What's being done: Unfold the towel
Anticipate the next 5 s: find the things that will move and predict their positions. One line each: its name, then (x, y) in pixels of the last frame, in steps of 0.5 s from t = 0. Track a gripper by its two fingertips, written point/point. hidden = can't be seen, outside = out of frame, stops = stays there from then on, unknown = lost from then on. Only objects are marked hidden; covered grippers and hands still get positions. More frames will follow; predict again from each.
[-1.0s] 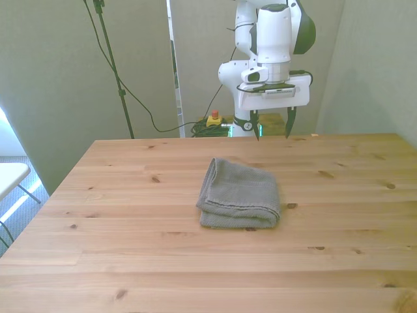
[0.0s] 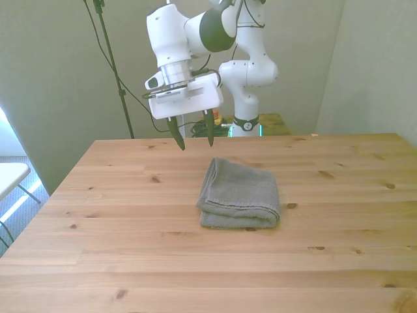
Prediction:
gray towel: (240, 195) (240, 195) (240, 195) (240, 195) (241, 195) (246, 198) (260, 198) (277, 198) (290, 201) stops
gripper: (184, 148)/(209, 144) (200, 172)/(225, 164) (205, 175)/(229, 165) (210, 173)/(227, 166) (218, 171)/(222, 169) (247, 160)/(247, 160) (294, 154)/(294, 154) (327, 164)/(327, 164) (345, 171)/(345, 171) (348, 166)/(349, 163) (338, 172)/(343, 162)

